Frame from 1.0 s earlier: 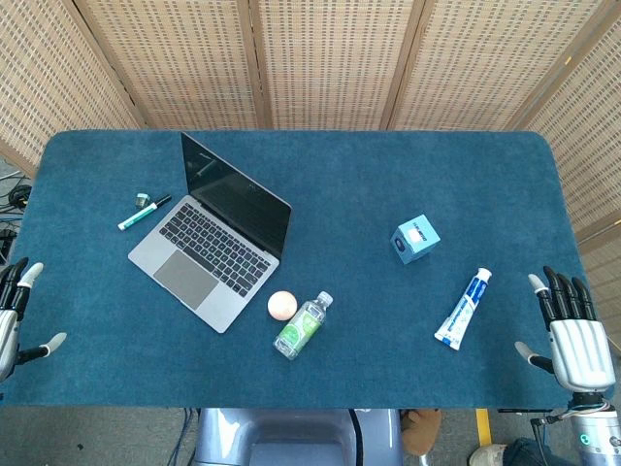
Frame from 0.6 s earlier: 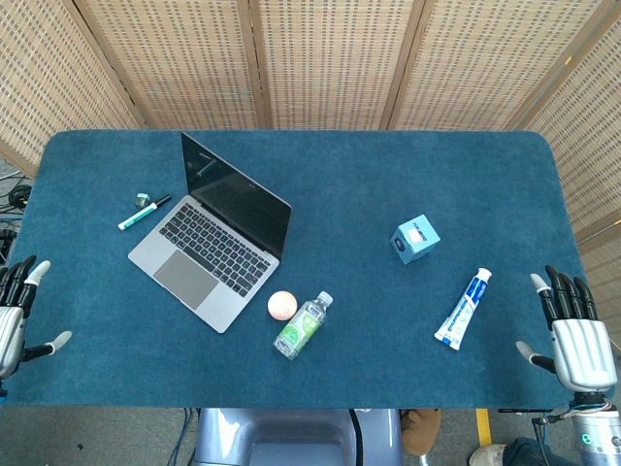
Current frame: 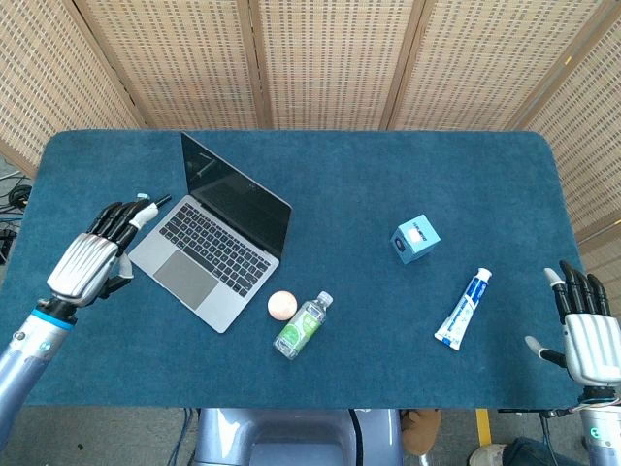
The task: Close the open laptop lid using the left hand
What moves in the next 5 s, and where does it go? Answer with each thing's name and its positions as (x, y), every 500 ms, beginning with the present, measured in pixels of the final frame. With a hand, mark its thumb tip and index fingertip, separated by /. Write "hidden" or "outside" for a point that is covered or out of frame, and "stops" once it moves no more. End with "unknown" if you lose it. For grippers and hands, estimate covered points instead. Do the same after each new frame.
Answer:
silver laptop: (213, 240) (213, 240) (213, 240) (213, 240) (212, 241) (206, 248) (203, 254) (201, 258) stops
left robot hand: (126, 258)/(155, 207) (197, 214)/(229, 171) (228, 197)/(257, 159) (239, 201)/(265, 168) (239, 201)/(259, 182) (226, 202)/(244, 189) (205, 222)/(222, 209) (191, 235)/(210, 223) (181, 244)/(204, 233) (176, 253)/(200, 243) (172, 272)/(190, 263)
right robot hand: (527, 338)/(546, 270) (536, 333)/(558, 264) (545, 329)/(572, 261) (548, 327)/(575, 259) (549, 327)/(577, 259) (546, 329)/(573, 261) (543, 331)/(569, 263) stops

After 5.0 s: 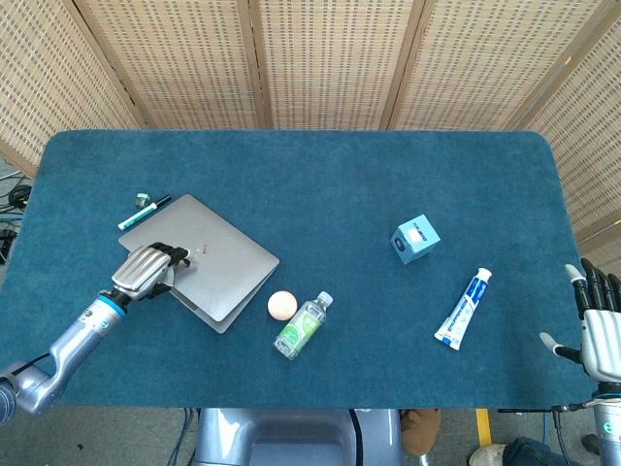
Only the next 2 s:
left robot hand: (172, 272)/(190, 263) (168, 280)/(187, 274) (171, 282)/(189, 275) (137, 258)/(163, 231) (82, 303)/(55, 234)
right robot hand: (541, 334)/(568, 266) (541, 334)/(568, 266) (543, 334)/(570, 265) (539, 336)/(564, 267) (534, 340)/(555, 271)

